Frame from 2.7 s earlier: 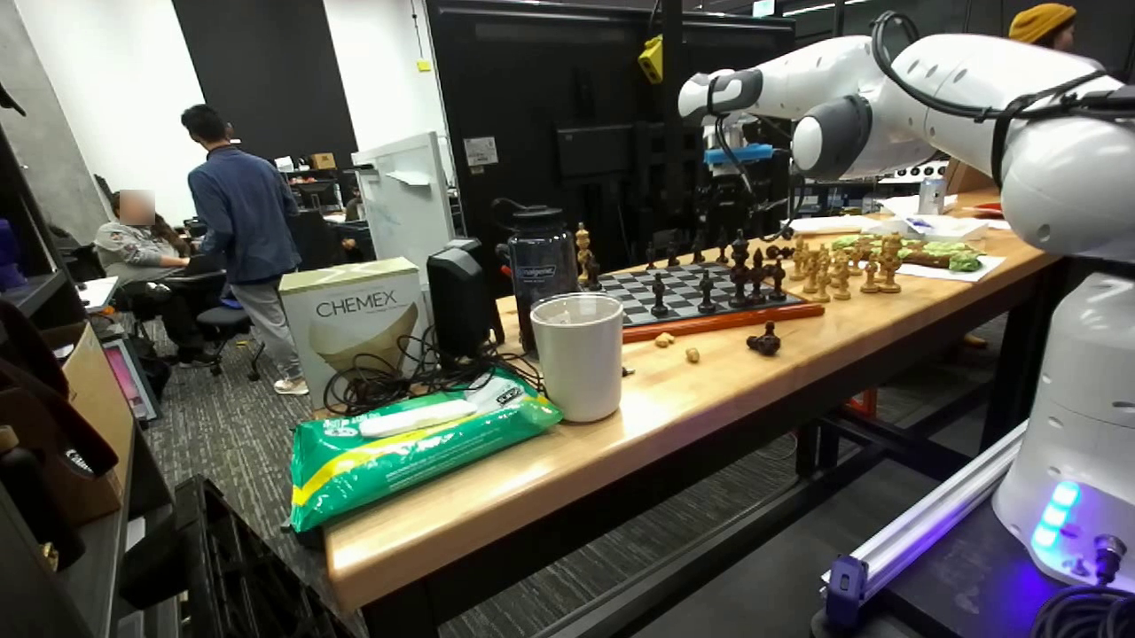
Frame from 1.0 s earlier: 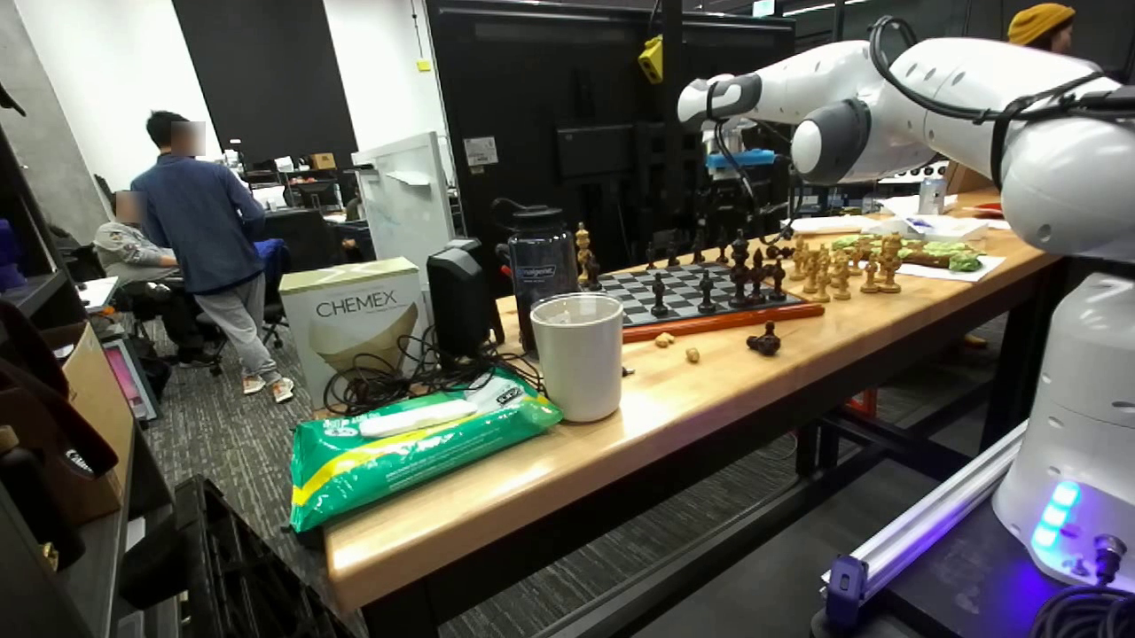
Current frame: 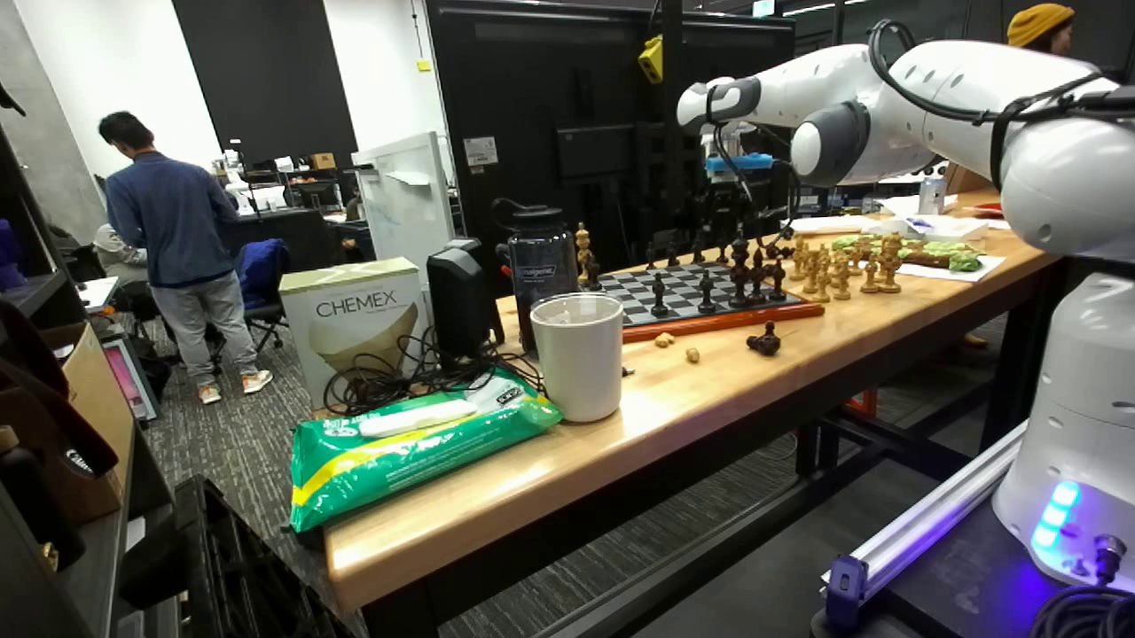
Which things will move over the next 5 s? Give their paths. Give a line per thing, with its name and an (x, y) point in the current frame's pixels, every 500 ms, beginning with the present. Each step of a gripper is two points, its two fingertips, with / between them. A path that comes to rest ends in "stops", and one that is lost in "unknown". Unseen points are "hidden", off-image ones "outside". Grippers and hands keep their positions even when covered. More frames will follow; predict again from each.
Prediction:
dark chess pawn: (722, 248) (718, 237) (713, 227) (701, 187) (697, 170) (697, 170) (686, 168) (683, 170) (682, 168) (679, 160) (688, 166)
robot gripper: (718, 239)/(727, 237) (714, 228)/(723, 227) (710, 218)/(719, 216) (696, 177)/(707, 175) (691, 158)/(701, 156) (690, 158)/(701, 156) (679, 156)/(690, 154) (676, 158)/(687, 156) (674, 155)/(685, 153) (672, 147)/(683, 145) (680, 153)/(691, 151)

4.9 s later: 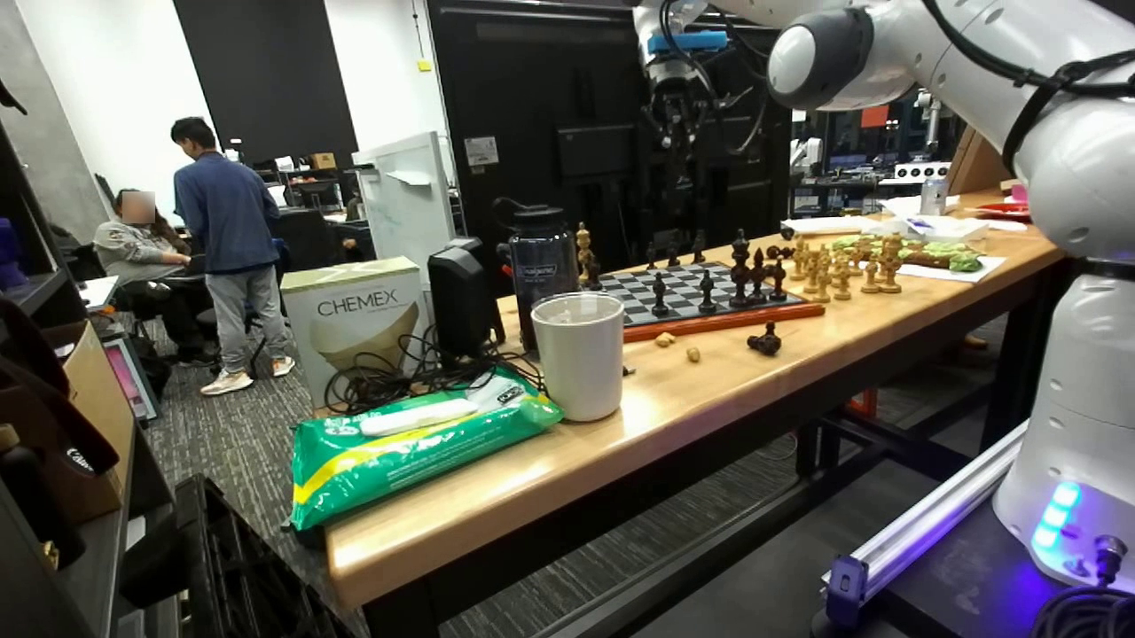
dark chess pawn: (683, 170) (720, 136) (735, 73) (739, 49) (745, 59) (743, 83) (743, 135) (741, 144) (738, 154) (735, 164) (728, 179)
robot gripper: (676, 158)/(686, 156) (711, 124)/(722, 122) (727, 61)/(738, 59) (732, 37)/(742, 35) (736, 46)/(747, 44) (734, 71)/(745, 69) (736, 122)/(747, 121) (734, 132)/(744, 130) (731, 142)/(742, 140) (728, 152)/(739, 150) (721, 167)/(731, 165)

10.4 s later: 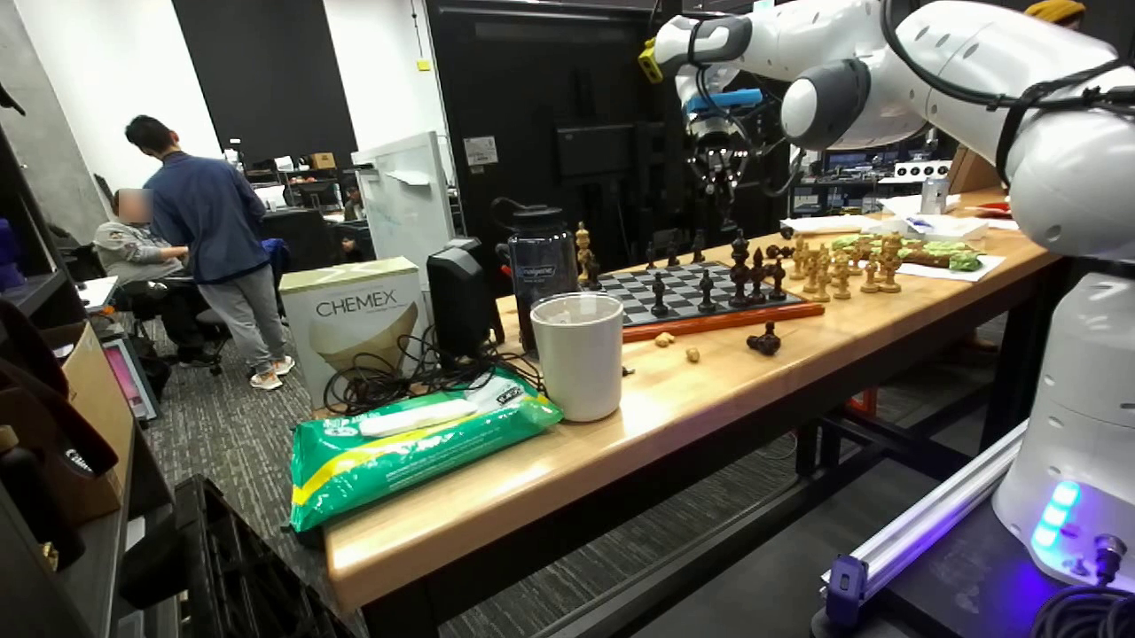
dark chess pawn: (729, 213) (729, 213) (727, 213) (706, 186) (704, 197) (690, 187) (691, 191) (696, 199) (702, 207) (709, 220) (714, 231)
robot gripper: (722, 202)/(732, 200) (722, 202)/(732, 200) (720, 202)/(731, 200) (699, 174)/(710, 172) (695, 185)/(706, 183) (682, 175)/(693, 173) (683, 179)/(694, 177) (689, 187)/(699, 186) (694, 197)/(705, 195) (702, 210)/(713, 208) (707, 220)/(718, 218)

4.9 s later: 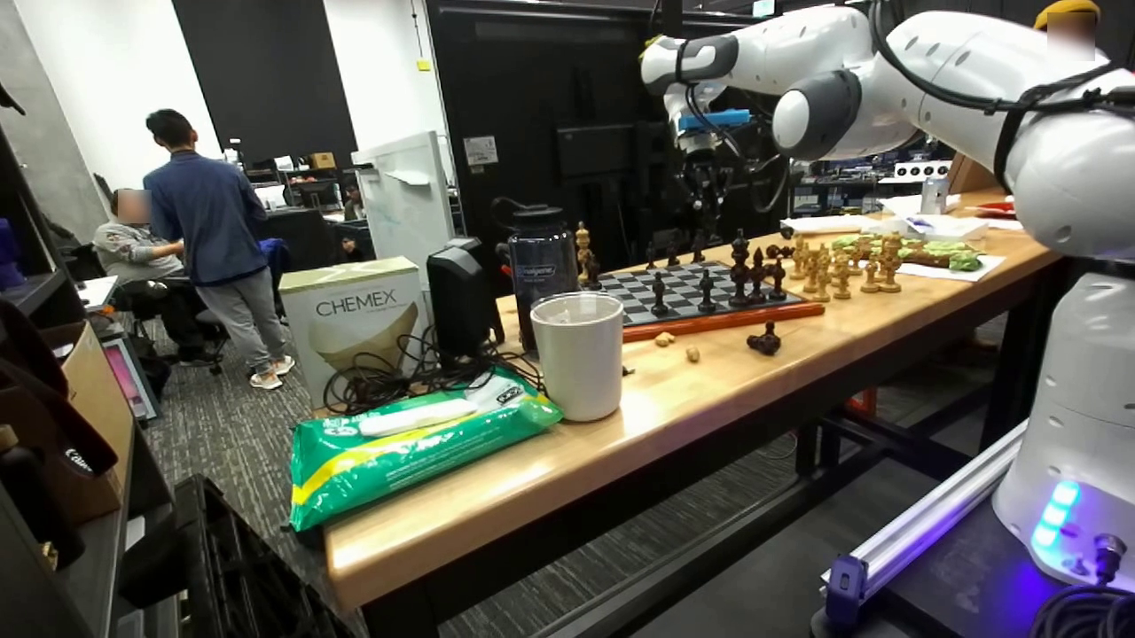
robot gripper: (708, 218)/(718, 216) (706, 226)/(717, 225) (705, 230)/(715, 228) (703, 236)/(714, 234) (702, 239)/(713, 237) (701, 239)/(714, 237) (701, 239)/(715, 237) (696, 238)/(719, 236) (692, 236)/(724, 234) stops

